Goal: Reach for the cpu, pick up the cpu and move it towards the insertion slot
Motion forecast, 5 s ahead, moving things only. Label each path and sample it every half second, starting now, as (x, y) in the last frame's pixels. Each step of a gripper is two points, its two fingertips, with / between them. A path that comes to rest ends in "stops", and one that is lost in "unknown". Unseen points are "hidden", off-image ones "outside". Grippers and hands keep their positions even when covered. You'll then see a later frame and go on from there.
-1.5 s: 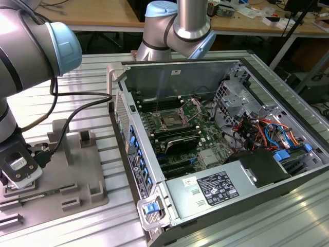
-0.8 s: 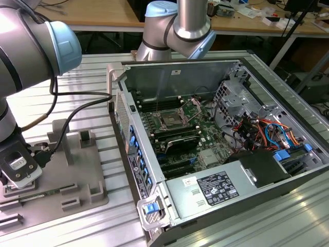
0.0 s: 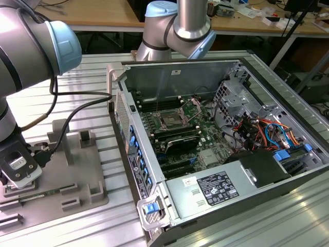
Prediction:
gripper: (34, 176)/(11, 181) (34, 176)/(10, 181) (34, 175)/(10, 181) (34, 175)/(10, 180) (33, 174)/(9, 180) (33, 174)/(9, 179) (33, 173)/(8, 179) (32, 173)/(8, 178) (32, 173)/(8, 178) stops

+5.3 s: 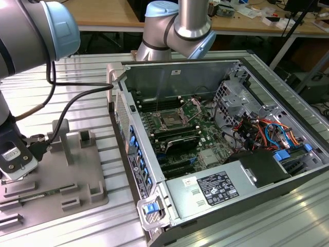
gripper: (31, 170)/(6, 176) (30, 170)/(5, 175) (30, 170)/(5, 175) (30, 170)/(5, 175) (30, 169)/(5, 175) (30, 169)/(4, 175) (29, 169)/(4, 174) (28, 167)/(2, 172) stops

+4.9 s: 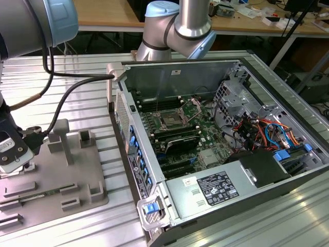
square silver CPU: (10, 165) (10, 164) (10, 164) (9, 163) (9, 163) (8, 161) (7, 160) (6, 158) (6, 157) (5, 156) (4, 155)
gripper: (27, 165)/(1, 171) (27, 164)/(0, 170) (26, 164)/outside (26, 164)/outside (26, 163)/outside (25, 162)/outside (24, 160)/outside (23, 159)/outside (22, 158)/outside (21, 157)/outside (21, 156)/outside

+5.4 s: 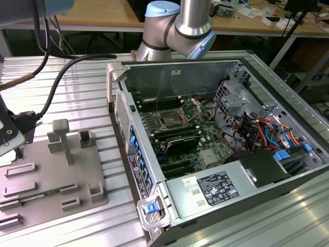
square silver CPU: (4, 154) (4, 154) (3, 154) (3, 153) (2, 152) (3, 151) (5, 150) (4, 147) (2, 145) (1, 144) (1, 140)
gripper: (20, 155)/outside (20, 155)/outside (20, 155)/outside (19, 153)/outside (19, 153)/outside (19, 152)/outside (22, 151)/outside (20, 147)/outside (18, 145)/outside (18, 145)/outside (15, 140)/outside

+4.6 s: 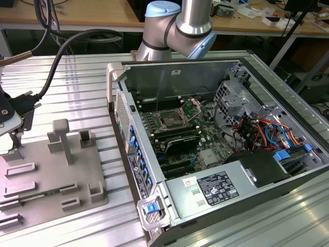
square silver CPU: (1, 144) (0, 139) (0, 136) (0, 136) (0, 136) (0, 134) (0, 128) hidden hidden hidden hidden
gripper: (18, 144)/outside (15, 140)/outside (13, 137)/outside (13, 137)/outside (14, 137)/outside (15, 136)/outside (12, 130)/outside (6, 121)/outside (3, 116)/outside (4, 116)/outside (8, 116)/outside

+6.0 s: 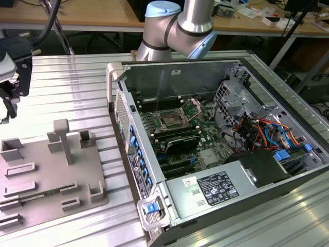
square silver CPU: (0, 113) (0, 113) (0, 113) (0, 113) (2, 112) (5, 112) (7, 111) (16, 110) (24, 109) (32, 108) (40, 107)
gripper: (13, 115)/outside (13, 115)/outside (13, 115)/outside (16, 114)/outside (20, 114)/outside (23, 113)/outside (25, 113)/outside (42, 111)/(8, 115) (53, 110)/(21, 113) (57, 109)/(25, 113) (60, 109)/(28, 112)

